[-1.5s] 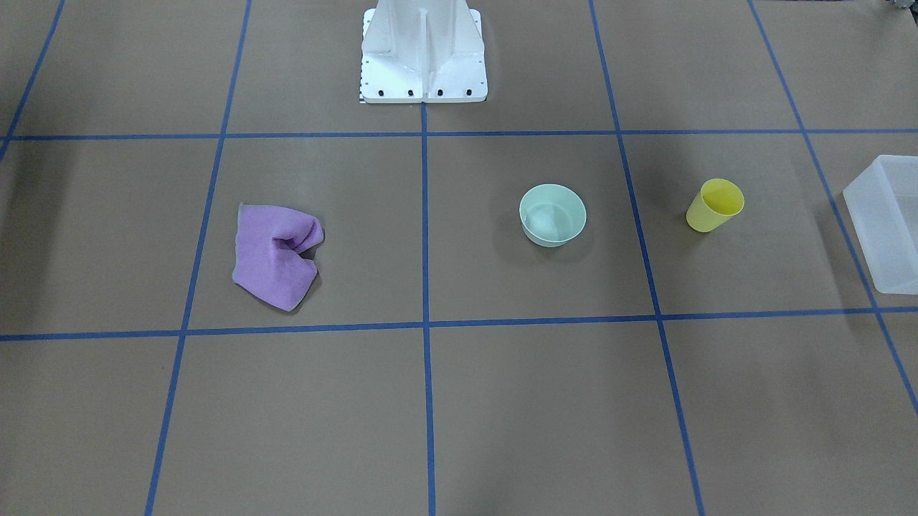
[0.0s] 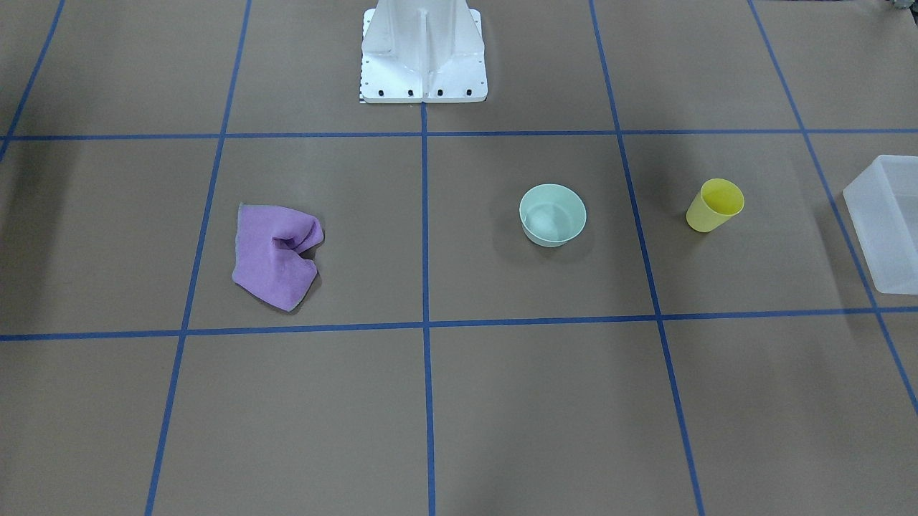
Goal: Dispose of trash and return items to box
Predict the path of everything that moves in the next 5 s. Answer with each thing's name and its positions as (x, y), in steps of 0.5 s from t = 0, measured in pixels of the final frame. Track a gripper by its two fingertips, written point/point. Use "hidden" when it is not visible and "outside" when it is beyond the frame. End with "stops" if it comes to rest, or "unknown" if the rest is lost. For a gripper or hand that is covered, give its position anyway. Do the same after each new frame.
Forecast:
yellow plastic cup: (714, 205) (714, 205) (714, 205) (714, 205) (714, 205) (714, 205) (714, 205) (714, 205) (712, 203) (717, 196) (730, 184)
robot's left gripper: outside outside outside outside outside/(894, 225) (861, 216)/(815, 220) (797, 205)/(756, 208) (755, 197)/(716, 199) (734, 202)/(718, 203) (726, 187)/(725, 187) (753, 181)/(752, 181)
robot's right gripper: outside outside outside outside outside outside outside outside outside outside (56, 199)/outside

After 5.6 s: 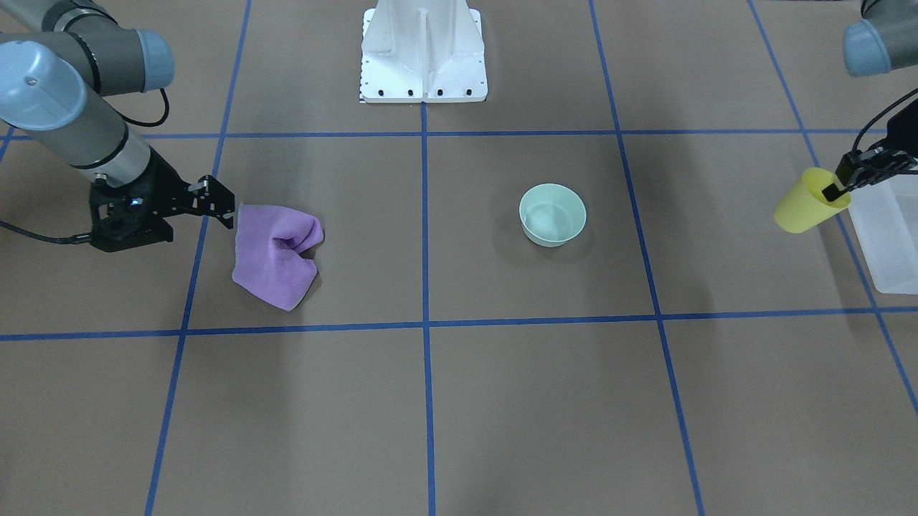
yellow plastic cup: (810, 201) (858, 205) (905, 209) hidden hidden hidden hidden (914, 224) stops
purple cloth: (275, 255) (275, 255) (275, 255) (274, 248) (272, 240) (240, 222) (191, 212) (142, 206) (110, 201) (87, 198) hidden
robot's left gripper: (826, 198)/(825, 198) (883, 203)/(882, 203) outside outside outside outside outside outside outside outside outside
robot's right gripper: (230, 224)/(175, 236) (292, 240)/(243, 253) (309, 243)/(262, 254) (292, 251)/(283, 253) (272, 235)/(270, 235) (219, 209)/(217, 209) (165, 196)/(163, 196) (114, 187)/(112, 187) (71, 183)/(69, 183) outside outside

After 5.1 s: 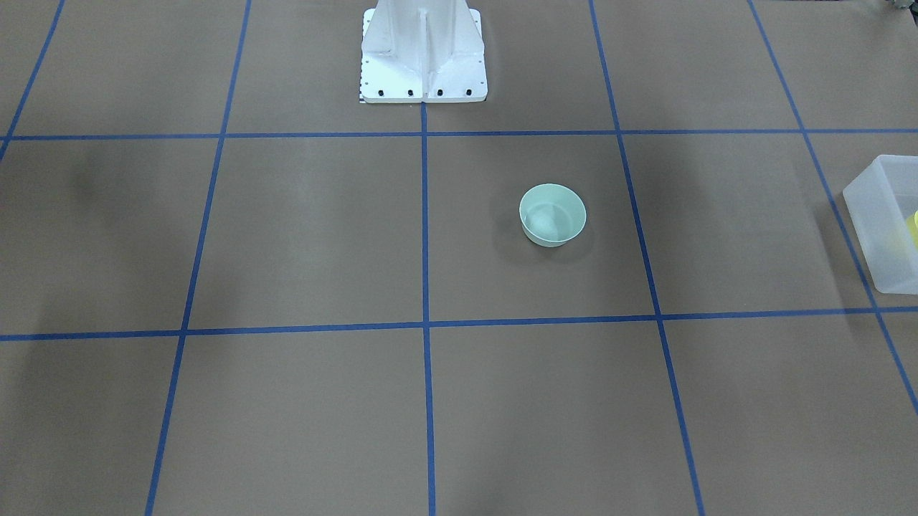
mint green bowl: (552, 215) (552, 215) (552, 215) (552, 215) (552, 215) (552, 215) (552, 215) (542, 218) (594, 233) (689, 255) hidden
robot's left gripper: outside (817, 215)/(772, 225) (724, 235)/(678, 244) (699, 238)/(655, 247) (634, 228)/(590, 237) (606, 217)/(563, 225) (594, 216)/(554, 222) (569, 217)/(559, 219) (563, 192)/(562, 193) (684, 237)/(683, 238) (904, 261)/(903, 261)

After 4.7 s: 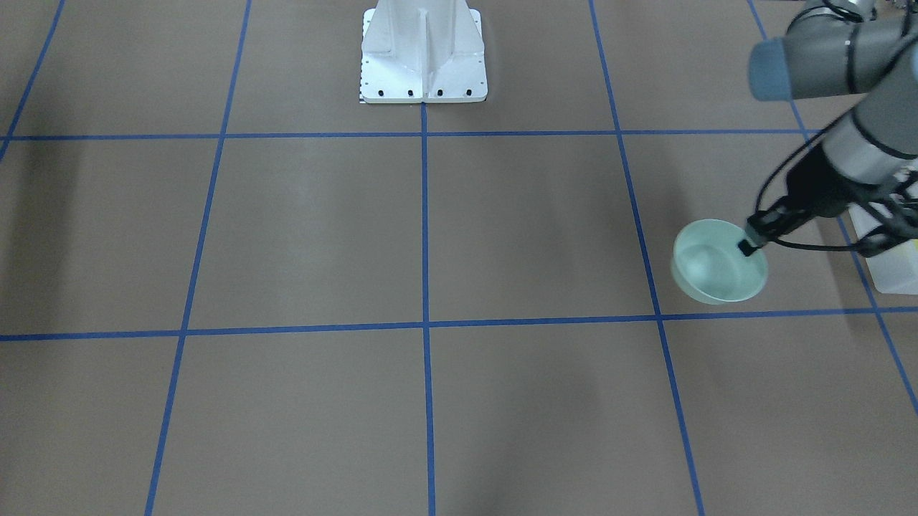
robot's left gripper: (751, 252)/(750, 252) outside outside outside outside outside outside outside outside outside outside

